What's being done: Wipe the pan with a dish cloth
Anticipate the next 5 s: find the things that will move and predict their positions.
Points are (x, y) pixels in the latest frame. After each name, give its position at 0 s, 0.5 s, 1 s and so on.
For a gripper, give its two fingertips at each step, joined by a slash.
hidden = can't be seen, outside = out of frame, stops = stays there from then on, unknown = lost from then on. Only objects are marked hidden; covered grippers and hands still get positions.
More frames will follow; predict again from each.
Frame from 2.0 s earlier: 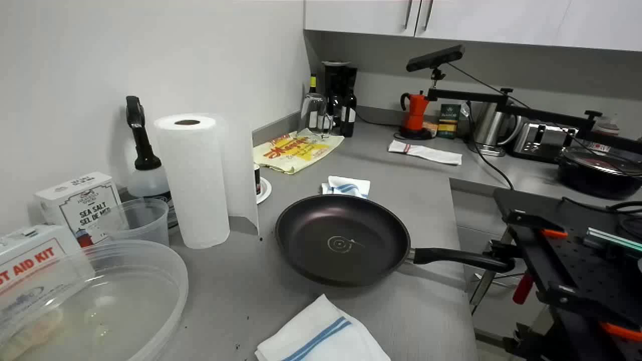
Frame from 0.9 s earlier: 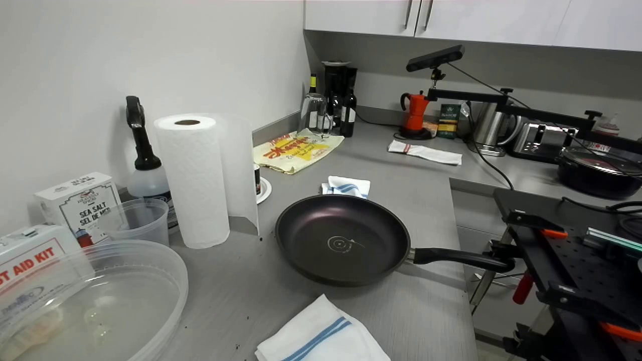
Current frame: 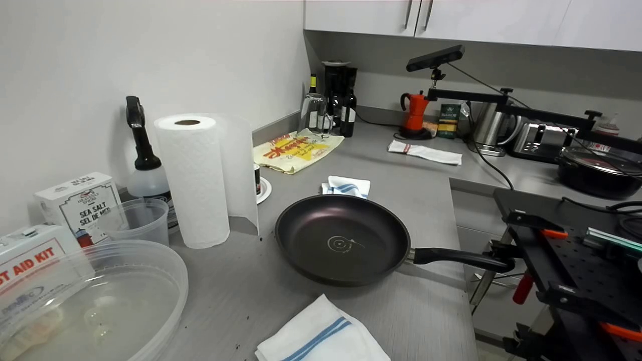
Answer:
gripper: outside outside/(604, 7) (544, 88)/(577, 104) (502, 180)/(534, 219) (444, 246)/(459, 302) (391, 291)/(390, 360) (367, 308)/outside (356, 314)/outside stops

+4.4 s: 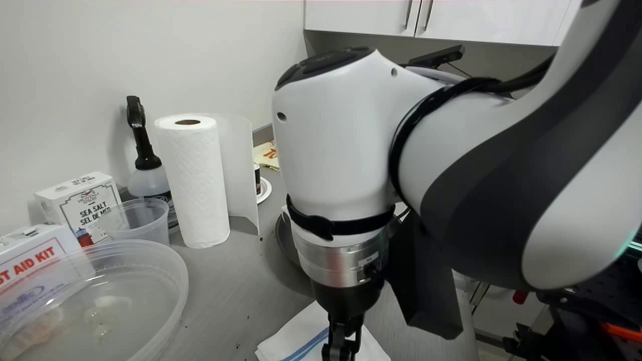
white dish cloth with blue stripes: (323, 343) (323, 343) (323, 343) (323, 343) (322, 344) (315, 353) (310, 354) (302, 351) (288, 329) (285, 288) (310, 260)
gripper: (356, 315)/outside (356, 315)/outside (342, 316)/outside (327, 321)/outside (324, 342)/outside outside outside outside (281, 329)/(280, 339) (277, 276)/(276, 285) (308, 245)/(306, 251)

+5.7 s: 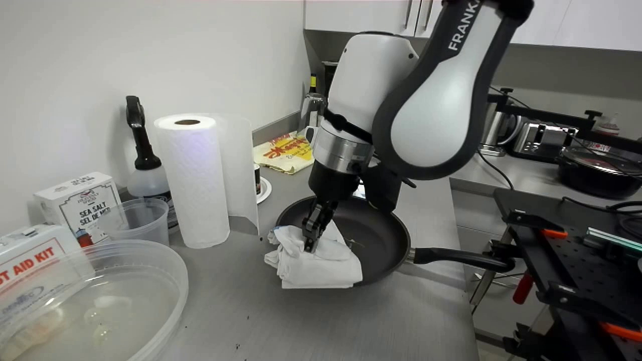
white dish cloth with blue stripes: (314, 258) (321, 254) (330, 260) (335, 265) (337, 264) (340, 258) (343, 241) (346, 222) (338, 214) (319, 205) (289, 222)
gripper: (310, 247)/(308, 252) (318, 241)/(315, 244) (328, 257)/(325, 260) (331, 274)/(328, 277) (334, 271)/(332, 275) (336, 258)/(333, 263) (342, 240)/(340, 244) (344, 221)/(342, 224) (337, 208)/(335, 212) (318, 198)/(315, 202) (281, 195)/(277, 199)

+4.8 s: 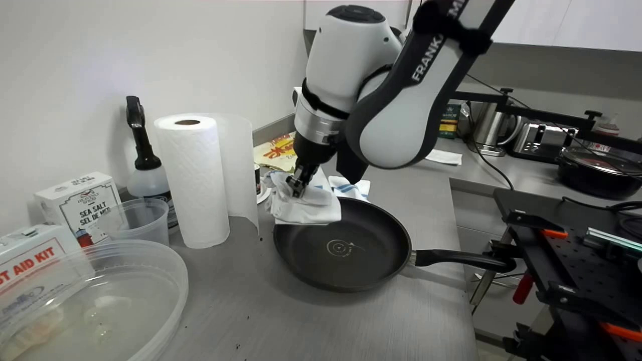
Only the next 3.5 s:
white dish cloth with blue stripes: (303, 200) (267, 256) (283, 326) (289, 351) stops
gripper: (299, 192)/(296, 196) (261, 229)/(256, 233) (277, 318)/(272, 326) (289, 356)/outside (295, 359)/outside (305, 340)/outside (295, 310)/outside (295, 263)/(278, 307)

